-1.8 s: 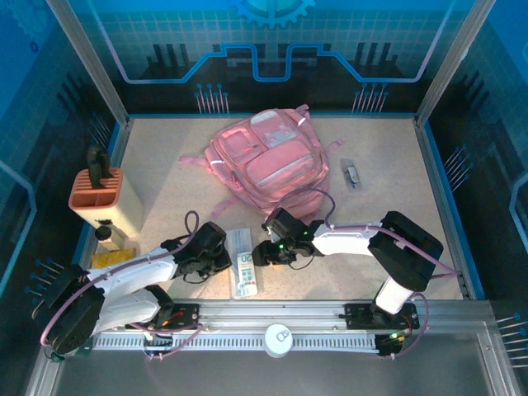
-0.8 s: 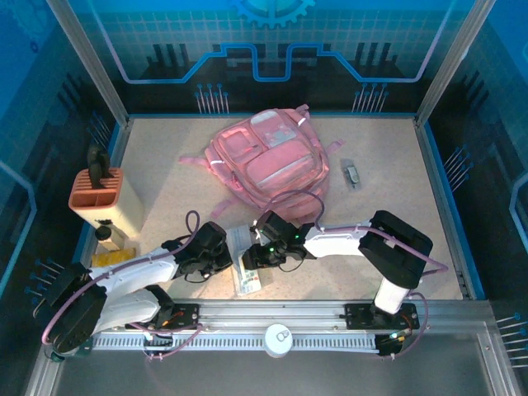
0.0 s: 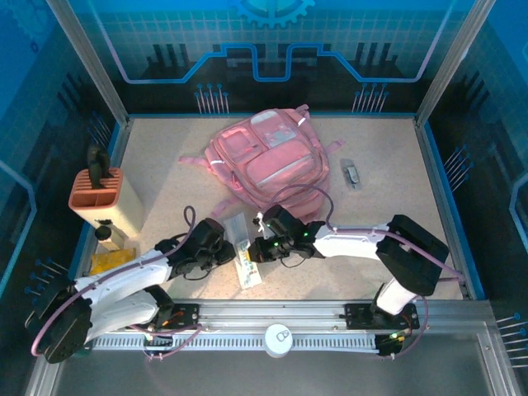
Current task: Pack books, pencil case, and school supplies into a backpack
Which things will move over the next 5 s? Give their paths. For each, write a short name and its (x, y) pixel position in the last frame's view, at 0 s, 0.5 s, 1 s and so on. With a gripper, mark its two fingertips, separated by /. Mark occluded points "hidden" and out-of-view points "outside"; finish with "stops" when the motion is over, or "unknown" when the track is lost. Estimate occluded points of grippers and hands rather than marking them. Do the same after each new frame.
pink backpack: (270, 163) (270, 163) (270, 163) (270, 164) (270, 169) (270, 174) (273, 179) stops
clear plastic pencil pack: (243, 251) (275, 234) (308, 217) (332, 203) (319, 201) (306, 200) (287, 191) (276, 185) hidden hidden hidden
robot's left gripper: (228, 251)/(233, 248) (228, 210)/(240, 209) (255, 181)/(275, 189) (279, 169)/(295, 182) (289, 171)/(291, 173) (280, 153)/(281, 153) (278, 158)/(279, 158) (277, 160)/(277, 160) (278, 162)/(278, 162) (278, 166)/(278, 166) (248, 180)/(260, 178)
robot's right gripper: (248, 254)/(249, 253) (274, 226)/(274, 226) (314, 208)/(314, 208) (340, 210)/(341, 210) (340, 210)/(340, 210) (329, 207)/(330, 207) (289, 189)/(289, 189) (288, 193)/(299, 196) (281, 213)/(287, 214) (284, 198)/(293, 198) (294, 208)/(312, 206)

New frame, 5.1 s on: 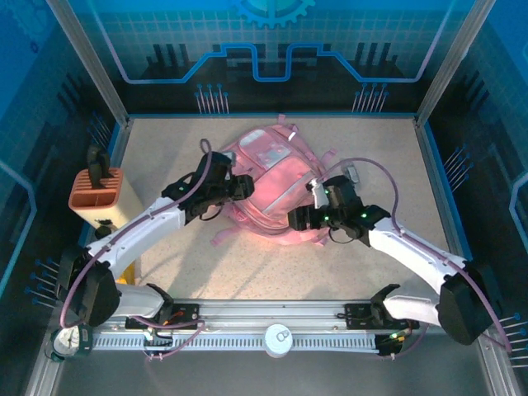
robot's left gripper: (236, 182)/(249, 179) (217, 190)/(230, 182) (225, 196)/(232, 189) (234, 189)/(234, 188) (243, 196)/(243, 196) stops
robot's right gripper: (290, 214)/(308, 211) (276, 225)/(294, 224) (274, 225)/(292, 226) (273, 222)/(291, 223) (284, 185)/(304, 190) (281, 197)/(304, 196) (256, 227)/(271, 223) (256, 216)/(266, 214) (253, 214)/(261, 211) (252, 211)/(257, 210) (257, 210)/(257, 210)

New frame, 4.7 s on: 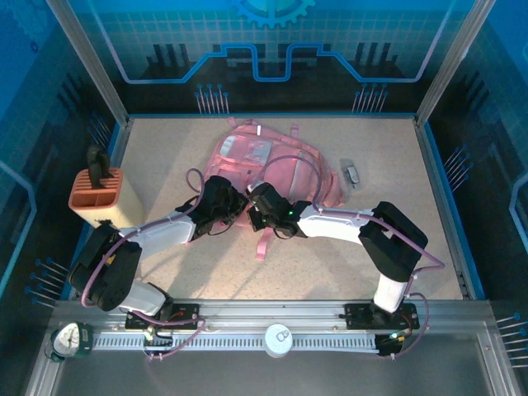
robot's left gripper: (246, 198)/(246, 197) (245, 197)/(245, 197) (243, 197)/(243, 197) (241, 196)/(241, 196) (235, 193)/(235, 193) (233, 174)/(233, 174) (233, 196)/(241, 187) (253, 212)/(260, 201) (262, 204)/(264, 201) (263, 202)/(263, 202) (261, 199)/(261, 199)
robot's right gripper: (252, 210)/(255, 209) (264, 212)/(264, 212) (270, 215)/(271, 215) (267, 214)/(267, 214) (283, 216)/(284, 215) (288, 215)/(288, 215) (278, 219)/(278, 219) (278, 219)/(278, 219) (277, 219)/(278, 219) (271, 219)/(276, 218) (280, 216)/(280, 216)

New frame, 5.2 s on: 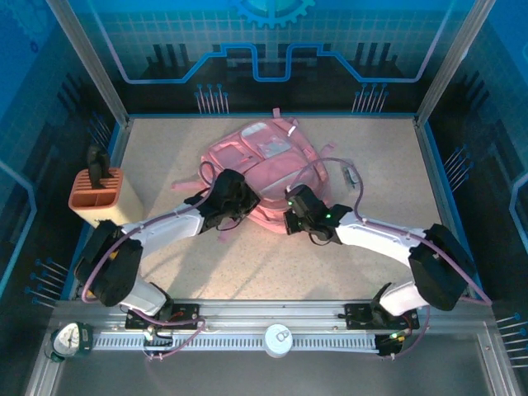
pink backpack: (266, 172) (269, 185) (272, 188) (274, 190) (274, 190) (272, 189) (267, 184) (262, 183) (261, 183) (260, 183) (251, 185)
robot's left gripper: (256, 196)/(256, 195) (235, 189)/(235, 188) (214, 191)/(222, 181) (238, 219)/(246, 205) (249, 219)/(253, 210) (248, 210)/(248, 210) (225, 196)/(225, 196) (208, 185)/(214, 177) (232, 216)/(239, 206) (241, 209)/(242, 209) (218, 205)/(218, 205)
robot's right gripper: (293, 213)/(293, 213) (285, 218)/(285, 218) (264, 229)/(264, 229) (265, 230)/(265, 230) (266, 231)/(267, 231) (270, 227)/(270, 227) (290, 219)/(290, 219) (270, 218)/(271, 218) (269, 220)/(269, 220) (269, 221)/(269, 221) (283, 209)/(283, 209)

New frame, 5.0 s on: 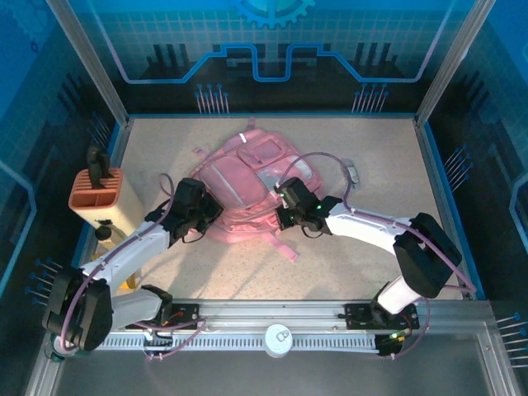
robot's left gripper: (218, 205)/(218, 205) (214, 209)/(218, 205) (216, 211)/(233, 201) (226, 215)/(249, 206) (231, 220)/(260, 209) (233, 221)/(260, 208) (230, 218)/(255, 202) (228, 219)/(244, 206) (224, 225)/(248, 208) (230, 218)/(253, 200) (238, 210)/(244, 204)
robot's right gripper: (283, 209)/(284, 209) (281, 210)/(291, 207) (261, 194)/(274, 194) (259, 196)/(262, 196) (259, 192)/(260, 192) (259, 191)/(260, 191) (259, 190)/(259, 190) (257, 190)/(257, 190) stops

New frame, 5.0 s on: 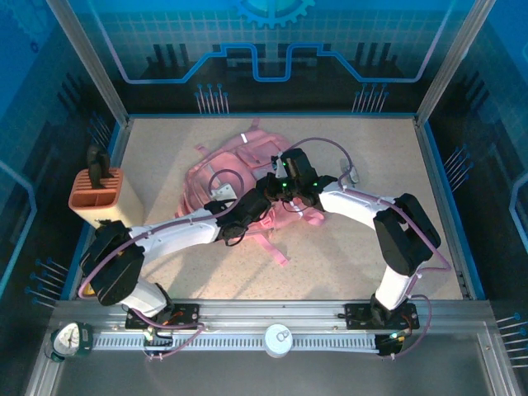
pink backpack: (248, 185) (248, 185) (248, 185) (251, 189) (255, 193) (257, 196) (258, 194) (259, 191) stops
robot's left gripper: (238, 210)/(244, 204) (241, 207)/(242, 207) (230, 209)/(231, 208) (266, 217)/(267, 217) (281, 219)/(282, 219) (282, 220)/(282, 220) (274, 223)/(274, 223) (247, 219)/(247, 219) (272, 222)/(272, 222) stops
robot's right gripper: (255, 187)/(255, 187) (257, 186)/(257, 186) (259, 186)/(260, 186) (272, 171)/(276, 172) (287, 188)/(297, 193) (279, 201)/(285, 206) (283, 204)/(284, 205) (294, 193)/(294, 193) (295, 170)/(306, 175) (289, 199)/(299, 207) (281, 202)/(286, 207)

